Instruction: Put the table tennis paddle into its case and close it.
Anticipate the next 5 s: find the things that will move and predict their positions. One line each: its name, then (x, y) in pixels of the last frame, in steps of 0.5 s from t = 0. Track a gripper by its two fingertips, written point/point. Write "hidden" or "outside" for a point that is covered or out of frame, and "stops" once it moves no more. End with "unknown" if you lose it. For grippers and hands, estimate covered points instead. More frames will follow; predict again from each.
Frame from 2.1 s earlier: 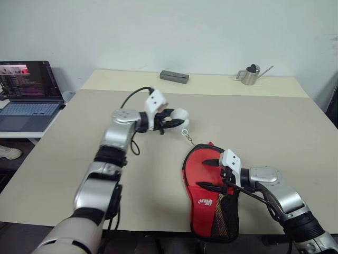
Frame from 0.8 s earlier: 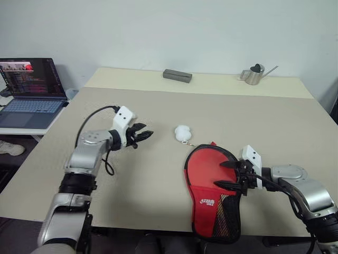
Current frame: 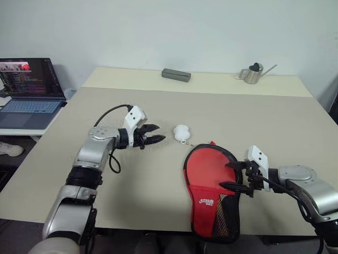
white snowman zipper charm: (183, 133) (187, 133) (197, 135) (203, 138) (204, 139) (204, 139) (204, 139) (204, 139) (204, 139) (204, 139) (213, 140)
left gripper: (160, 128)/(166, 137) (168, 124)/(176, 132) (191, 123)/(199, 131) (196, 122)/(202, 132) (184, 133)/(188, 149) (193, 151)/(198, 173) (209, 158)/(215, 182) (211, 161)/(217, 185) stops
right gripper: (224, 165)/(219, 184) (224, 165)/(218, 184) (224, 166)/(218, 184) (224, 166)/(217, 184) (227, 164)/(221, 183) (239, 157)/(232, 177) (251, 139)/(243, 157) (241, 118)/(231, 134) (217, 122)/(208, 135) (206, 130)/(199, 142) (212, 133)/(207, 142)

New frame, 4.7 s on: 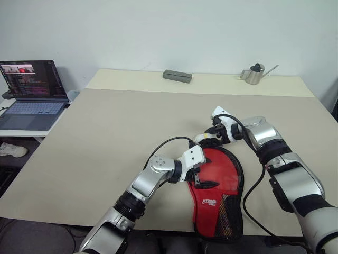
red and black paddle case: (217, 192) (216, 192) (216, 193) (216, 193) (217, 194) (217, 195) (217, 200) (217, 204) (217, 203) stops
white snowman zipper charm: (204, 139) (219, 141) (233, 143) (250, 152) (266, 168) (277, 209) (284, 242) (278, 253) (274, 238) (272, 223) (268, 231)
left gripper: (212, 161)/(220, 184) (212, 162)/(219, 185) (212, 163)/(219, 186) (213, 164)/(219, 187) (213, 165)/(219, 188) (213, 166)/(219, 190) (216, 171)/(222, 196) (218, 174)/(224, 199) (213, 165)/(219, 189) (207, 155)/(215, 177) (199, 153)/(202, 177)
right gripper: (204, 131)/(198, 142) (217, 134)/(213, 143) (231, 137)/(228, 143) (247, 145)/(245, 151) (263, 162)/(261, 168) (273, 201)/(272, 209) (279, 239)/(279, 243) (275, 250)/(275, 253) (270, 229)/(272, 239) (266, 204)/(269, 219) (258, 183)/(255, 194)

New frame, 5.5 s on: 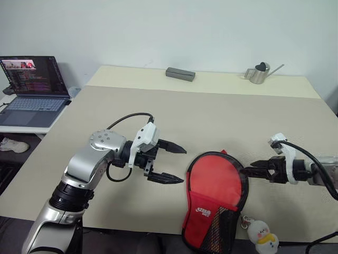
red and black paddle case: (215, 201) (213, 199) (211, 198) (209, 192) (209, 184) (208, 183) (209, 183) (210, 183) stops
white snowman zipper charm: (263, 237) (261, 235) (258, 232) (257, 230) (258, 229) (257, 227) (256, 228) (257, 231) stops
left gripper: (187, 152)/(184, 181) (187, 154)/(184, 183) (187, 156)/(185, 185) (187, 158)/(185, 188) (187, 161)/(184, 190) (188, 163)/(185, 192) (188, 163)/(185, 191) (191, 158)/(189, 185) (203, 154)/(202, 179) (216, 156)/(217, 180) (222, 162)/(225, 186)
right gripper: (250, 164)/(239, 170) (242, 163)/(234, 167) (233, 161)/(229, 164) (226, 155)/(225, 158) (223, 147)/(222, 150) (222, 144)/(221, 146) (229, 147)/(227, 151) (247, 168)/(245, 177) (262, 184)/(260, 205) (268, 193)/(262, 219) (265, 204)/(254, 226)

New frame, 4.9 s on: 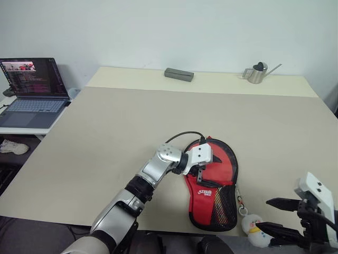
white snowman zipper charm: (257, 231) (257, 231) (258, 230) (259, 214) (263, 195) (267, 183) (266, 211) (268, 228) (273, 251) hidden hidden
left gripper: (222, 162)/(224, 186) (223, 162)/(225, 186) (223, 162)/(225, 186) (222, 163)/(224, 187) (222, 164)/(223, 187) (221, 165)/(223, 188) (222, 165)/(223, 189) (224, 165)/(226, 190) stops
right gripper: (266, 202)/(255, 224) (260, 213)/(249, 234) (260, 216)/(249, 233) (260, 204)/(254, 215) (264, 188)/(260, 196) (268, 174)/(264, 184) (266, 201)/(264, 213) (267, 216)/(265, 229) (270, 244)/(268, 251) (264, 243)/(263, 244) (258, 214)/(258, 220)

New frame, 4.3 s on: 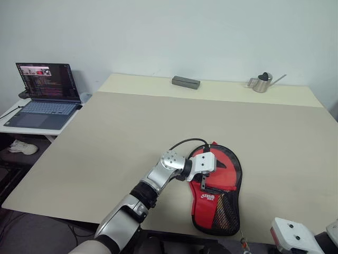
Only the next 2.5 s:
left gripper: (227, 168)/(228, 193) (226, 167)/(227, 191) (225, 166)/(226, 190) (217, 159)/(220, 183) (191, 143)/(198, 165) (165, 128)/(176, 148)
right gripper: (267, 253)/(266, 253) (261, 226)/(260, 230) (255, 197)/(255, 205) (251, 162)/(249, 172) (256, 145)/(254, 153) (262, 128)/(258, 134)

